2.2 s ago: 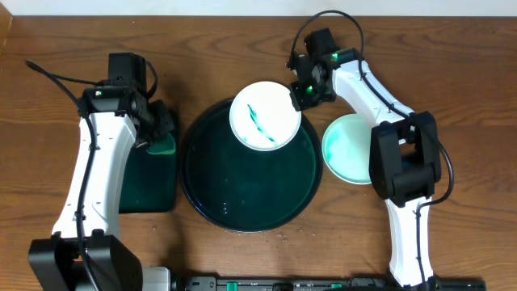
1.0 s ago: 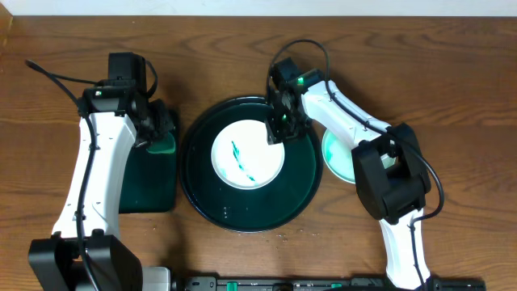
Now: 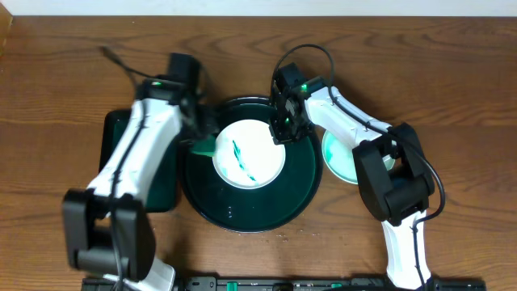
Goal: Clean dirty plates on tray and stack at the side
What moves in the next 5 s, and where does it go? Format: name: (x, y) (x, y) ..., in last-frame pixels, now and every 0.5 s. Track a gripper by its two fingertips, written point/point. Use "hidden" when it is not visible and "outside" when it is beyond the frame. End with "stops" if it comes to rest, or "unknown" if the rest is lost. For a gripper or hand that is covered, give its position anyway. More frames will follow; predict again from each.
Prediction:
green sponge: (204, 143) (243, 162) (248, 164) (232, 154) (246, 159) (244, 150) (227, 159) (234, 152) (213, 144) (185, 131) (178, 124)
robot's left gripper: (204, 132)/(206, 132) (241, 154)/(242, 154) (257, 161)/(258, 161) (221, 145)/(223, 145) (257, 155)/(258, 156) (235, 139)/(236, 139) (234, 161)/(235, 161) (248, 143)/(249, 143) (213, 143)/(215, 143) (184, 112)/(186, 112) (176, 112)/(178, 112)
robot's right gripper: (278, 141)/(278, 141) (278, 141)/(278, 141) (278, 141)/(278, 141) (277, 141)/(277, 141) (277, 141)/(277, 141) (277, 142)/(277, 142) (276, 141)/(276, 141) (276, 141)/(276, 141) (276, 142)/(276, 142) (277, 143)/(277, 143) (288, 113)/(288, 113)

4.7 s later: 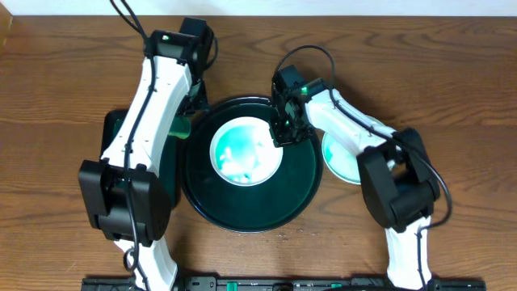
white plate: (246, 151) (248, 151) (248, 151) (247, 151) (264, 141) (279, 134) stops
robot's right gripper: (281, 142)/(281, 142) (284, 113)/(284, 113) (277, 134)/(287, 132) (278, 141)/(278, 141) (289, 124)/(289, 124) (293, 109)/(293, 109) (306, 99)/(316, 97) (304, 115)/(317, 113) (304, 117)/(311, 116) (306, 121)/(309, 120) (307, 122)/(307, 122)

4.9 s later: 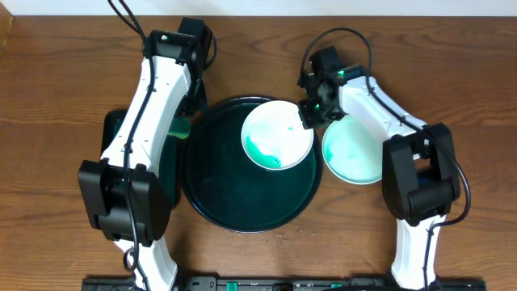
white plate: (278, 135) (272, 130) (267, 125) (273, 121) (264, 135) (329, 135) (360, 142) (360, 148) stops
green sponge: (178, 124) (178, 124) (178, 124) (178, 124) (178, 124) (178, 123) (180, 122) (166, 130) (151, 148) (146, 160) (148, 158)
robot's left gripper: (176, 112)/(178, 112) (176, 112)/(178, 112) (176, 112)/(178, 112) (176, 112)/(178, 112) (176, 112)/(178, 112) (177, 111)/(178, 111) (178, 108)/(180, 108) (169, 118)/(171, 118) (141, 136)/(142, 135) (137, 156)/(152, 150) (107, 125)/(139, 115)
robot's right gripper: (307, 122)/(307, 122) (297, 113)/(297, 113) (287, 114)/(287, 114) (293, 116)/(293, 116) (291, 119)/(291, 119) (379, 116)/(379, 116) (401, 144)/(401, 144) (374, 143)/(395, 146) (345, 121)/(369, 119) (338, 121)/(364, 118) (335, 118)/(374, 113)

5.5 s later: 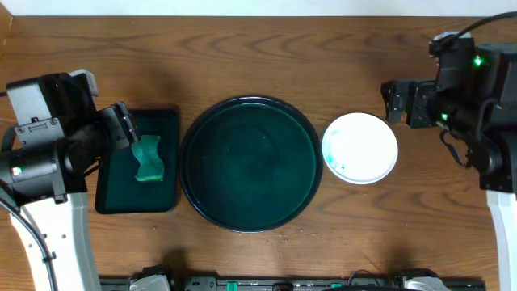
robot's left gripper: (98, 125)/(133, 115) (98, 125)/(133, 115) (98, 125)/(133, 115) (99, 125)/(133, 115) (99, 125)/(133, 115) (99, 125)/(133, 115) (99, 125)/(133, 115) (100, 126)/(137, 119) (125, 159)/(160, 157) (137, 167)/(170, 165) (136, 166)/(169, 165)
robot's right gripper: (383, 87)/(434, 83) (399, 81)/(453, 79) (409, 127)/(463, 128) (390, 156)/(438, 155) (383, 165)/(427, 164) stops

